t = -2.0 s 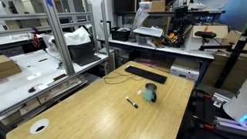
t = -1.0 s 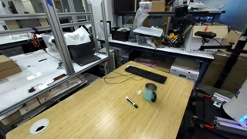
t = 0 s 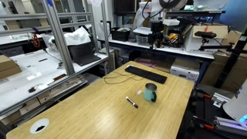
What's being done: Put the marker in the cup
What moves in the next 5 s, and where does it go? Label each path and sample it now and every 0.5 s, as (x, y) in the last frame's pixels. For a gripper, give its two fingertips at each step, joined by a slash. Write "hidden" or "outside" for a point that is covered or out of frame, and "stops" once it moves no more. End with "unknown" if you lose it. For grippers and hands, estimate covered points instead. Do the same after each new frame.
gripper: (158, 48)/(151, 50) (145, 63)/(136, 66) (139, 74)/(131, 78) (136, 82)/(128, 87) (135, 83)/(127, 89) (134, 85)/(126, 90) (134, 92)/(126, 98) (138, 97)/(129, 102) (138, 102)/(129, 107) (139, 102)/(131, 107) (137, 102)/(134, 105)

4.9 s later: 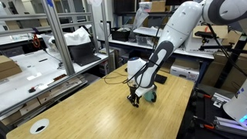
black and white marker: (132, 102) (130, 103) (132, 91) (138, 83) (143, 80) (144, 80) (147, 81) (151, 82) (153, 83) (152, 86) (152, 88)
gripper: (137, 102)/(134, 105) (133, 106)/(132, 107) (136, 93)/(134, 95) (143, 83)/(141, 84) (148, 81)/(146, 82) (147, 81)/(146, 82) (153, 81)/(152, 82) (160, 80)/(158, 81) (158, 83)/(156, 85) (157, 85)/(155, 86) (158, 82)/(151, 85)

